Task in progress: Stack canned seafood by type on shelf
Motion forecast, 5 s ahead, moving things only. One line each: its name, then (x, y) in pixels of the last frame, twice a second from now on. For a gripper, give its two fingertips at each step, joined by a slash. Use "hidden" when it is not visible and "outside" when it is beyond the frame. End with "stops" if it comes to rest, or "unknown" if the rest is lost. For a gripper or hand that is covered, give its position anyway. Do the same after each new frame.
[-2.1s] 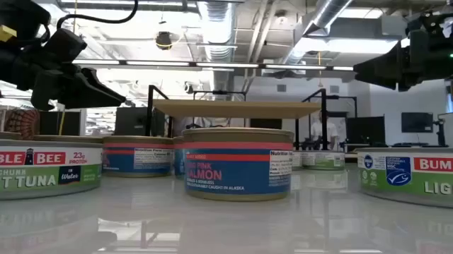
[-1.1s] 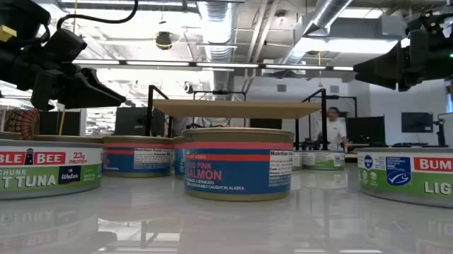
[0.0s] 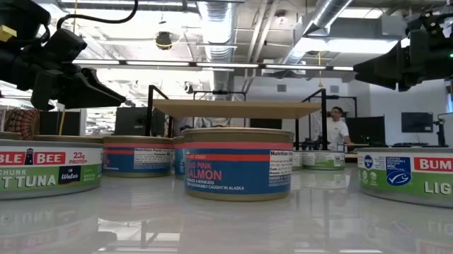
robot's left gripper: (121, 107)/(117, 111) (121, 107)/(117, 111) (121, 107)/(117, 111) (121, 103)/(117, 99) (128, 77)/(123, 71) (134, 58)/(127, 51) (110, 84)/(104, 78) (62, 64)/(44, 50) (70, 98)/(70, 92) (83, 126)/(83, 123) (86, 134)/(85, 131)
robot's right gripper: (354, 72)/(356, 78) (354, 71)/(356, 78) (354, 71)/(356, 78) (354, 64)/(355, 78) (356, 42)/(354, 66) (356, 43)/(349, 68) (322, 50)/(321, 67) (267, 42)/(269, 56) (241, 24)/(245, 43) outside/(240, 22) outside/(232, 14)

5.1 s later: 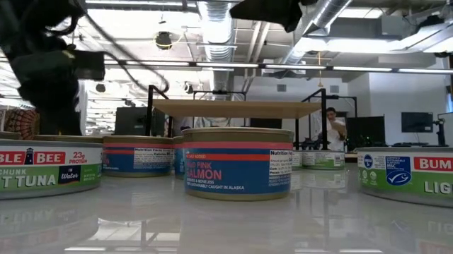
blue salmon can: (70, 155) (76, 155) (91, 149) (108, 142) (118, 143) (125, 143) (122, 143) (119, 143) stops
blue salmon can: (139, 156) (142, 156) (149, 156) stops
robot's left gripper: (81, 141)/(81, 139) (81, 147)/(81, 147) (91, 153)/(91, 153) (96, 155)/(96, 155) (107, 134)/(107, 134) (108, 119)/(109, 113) (121, 106)/(127, 97) (122, 91)/(133, 89) (119, 98)/(133, 97) (109, 109)/(138, 109) (112, 128)/(136, 134)
robot's right gripper: outside/(229, 15) (169, 9)/(176, 38) (127, 43)/(137, 52) (136, 61)/(147, 70) (145, 100)/(156, 102) (155, 118)/(166, 117) (175, 124)/(184, 119) (203, 126)/(207, 121) (256, 71)/(259, 71) (275, 47)/(278, 53) (277, 41)/(278, 49)

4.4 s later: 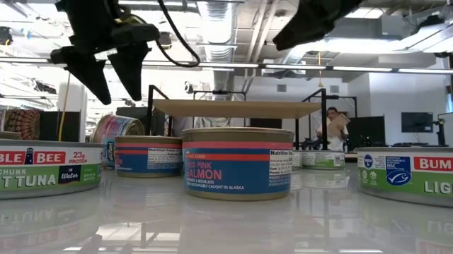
blue salmon can: (118, 143) (118, 142) (118, 142) (136, 126) (167, 99) (197, 73) (193, 92) stops
robot's left gripper: (110, 103)/(136, 101) (111, 130)/(138, 138) (109, 128)/(121, 131) (120, 99)/(131, 97) (181, 23)/(183, 29) (193, 60)/(191, 70) (191, 82)/(187, 93) (193, 82)/(186, 98) (186, 71)/(183, 79) (76, 73)/(51, 57) (19, 86)/outside
robot's right gripper: (274, 44)/(277, 50) (276, 42)/(278, 49) (278, 37)/(280, 46) (279, 36)/(280, 45) (277, 37)/(281, 47) (290, 41)/(298, 45) (294, 43)/(301, 48) (295, 43)/(302, 48) (302, 50)/(308, 54) (293, 33)/(298, 37) (255, 21)/(258, 30)

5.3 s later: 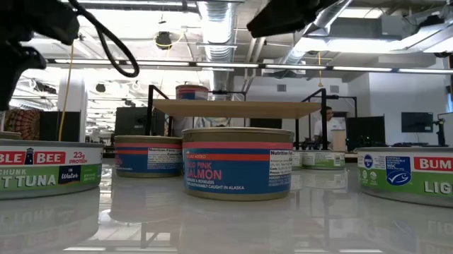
blue salmon can: (3, 156) (3, 156) (37, 156) (42, 156) (48, 157) (53, 156) (62, 155) (68, 155) (69, 155) (73, 151) (65, 144)
robot's left gripper: outside outside (55, 151)/(30, 156) (65, 112)/(51, 110) (68, 136)/(58, 135) (68, 150)/(68, 150) (83, 143)/(83, 143) (86, 140)/(86, 140) (87, 133)/(87, 133) (97, 124)/(97, 124) (89, 115)/(89, 115)
robot's right gripper: (249, 31)/(253, 38) (250, 34)/(255, 41) (251, 35)/(255, 42) (251, 35)/(255, 42) (251, 30)/(255, 39) (252, 27)/(255, 36) (256, 12)/(254, 28) (258, 12)/(254, 28) (259, 9)/(255, 25) (248, 9)/(245, 20) (203, 35)/(209, 37)

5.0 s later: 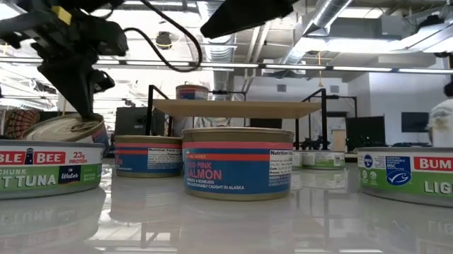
blue salmon can: (65, 144) (57, 141) (63, 143) (59, 156) stops
robot's left gripper: (89, 115)/(89, 115) (81, 109)/(81, 109) (86, 112)/(86, 112) (82, 109)/(81, 109) (94, 129)/(85, 129) (88, 144)/(84, 143) (83, 141)/(83, 141) (94, 136)/(94, 136) (96, 136)/(91, 130) (84, 150)/(79, 147) (76, 155)/(76, 155)
robot's right gripper: (203, 35)/(209, 37) (199, 32)/(208, 34) (199, 34)/(208, 36) (200, 35)/(208, 37) (199, 28)/(208, 32) (199, 25)/(208, 30) (200, 26)/(207, 31) (201, 32)/(205, 39) (200, 32)/(205, 40) (198, 29)/(204, 37) (201, 36)/(206, 42)

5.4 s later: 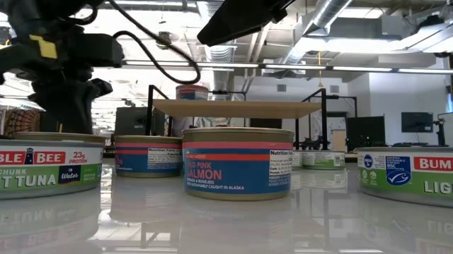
blue salmon can: (59, 156) (52, 156) (44, 157) (49, 157) (49, 157) (26, 142) (21, 136) (27, 136) (31, 137) (75, 89) (120, 41)
robot's left gripper: (72, 151)/(72, 151) (79, 125)/(79, 125) (54, 96)/(35, 92) (27, 141)/outside (21, 144)/(21, 144) (40, 63)/(40, 63) (98, 41)/(96, 38) (62, 84)/(30, 63) (47, 125)/(9, 121) (64, 106)/(46, 105) (157, 15)/(154, 26)
robot's right gripper: (201, 41)/(208, 45) (201, 40)/(208, 44) (204, 44)/(211, 48) (205, 43)/(213, 47) (206, 40)/(214, 44) (205, 33)/(212, 39) (206, 28)/(209, 40) (204, 40)/(208, 48) (204, 39)/(208, 47) (212, 38)/(215, 45) (250, 18)/(256, 22)

